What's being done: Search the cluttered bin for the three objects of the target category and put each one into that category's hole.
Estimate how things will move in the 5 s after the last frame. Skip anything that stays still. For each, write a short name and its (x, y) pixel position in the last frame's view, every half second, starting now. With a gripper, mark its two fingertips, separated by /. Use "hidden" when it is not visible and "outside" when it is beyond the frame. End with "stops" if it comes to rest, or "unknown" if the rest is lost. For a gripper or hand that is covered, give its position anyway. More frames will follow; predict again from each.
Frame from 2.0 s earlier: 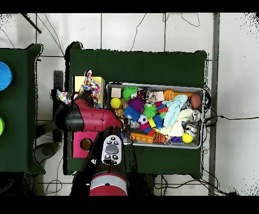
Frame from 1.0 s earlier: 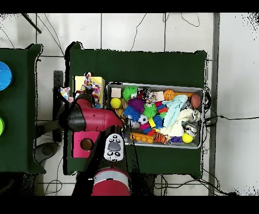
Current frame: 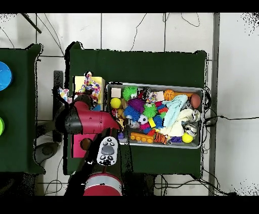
colorful polka-dot cloth: (73, 96) (73, 96) (74, 96) (72, 97) (70, 101) (70, 102) (73, 101) (78, 100) stops
gripper: (89, 91)/(89, 91) (89, 92)/(89, 92) (89, 91)/(89, 91) (88, 93)/(88, 93) (87, 92)/(87, 92) (87, 92)/(87, 92) (84, 96)/(84, 96) (75, 101)/(75, 101) (80, 96)/(80, 96) (83, 97)/(83, 97) (83, 97)/(83, 97)

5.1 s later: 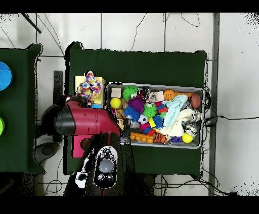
colorful polka-dot cloth: (79, 100) (79, 100) (79, 100) (79, 101) (78, 101) (77, 102) (77, 98) (77, 94) stops
gripper: (83, 97)/(83, 97) (85, 99)/(85, 99) (85, 98)/(85, 98) (85, 95)/(85, 95) (93, 88)/(93, 88) (94, 87)/(94, 87) (87, 92)/(87, 92) (69, 105)/(69, 105) (66, 104)/(66, 104) (74, 102)/(74, 102) (81, 101)/(81, 101)

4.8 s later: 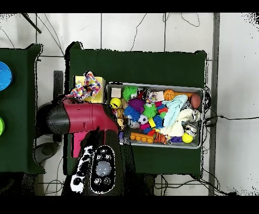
colorful polka-dot cloth: (77, 94) (77, 94) (77, 93) (75, 89) (74, 87) (67, 88) (66, 97) hidden hidden hidden hidden
gripper: (80, 100)/(80, 100) (81, 102)/(81, 102) (81, 101)/(81, 101) (80, 92)/(80, 92) (80, 93)/(80, 93) (89, 97)/(89, 97) (97, 96)/(97, 96) (67, 103)/(67, 103) (43, 97)/(43, 97) (41, 82)/(41, 82) (44, 78)/(44, 78)

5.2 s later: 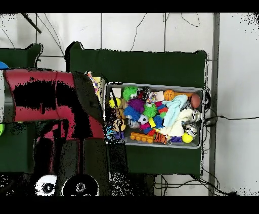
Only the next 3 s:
colorful polka-dot cloth: hidden (48, 79) (67, 73) (76, 80) (109, 91) (147, 94) (163, 95)
gripper: (47, 77)/(47, 77) (68, 77)/(68, 77) (82, 72)/(87, 73) (86, 76)/(98, 81) (122, 85)/(133, 90) (155, 88)/(167, 91) (166, 84)/(178, 87)

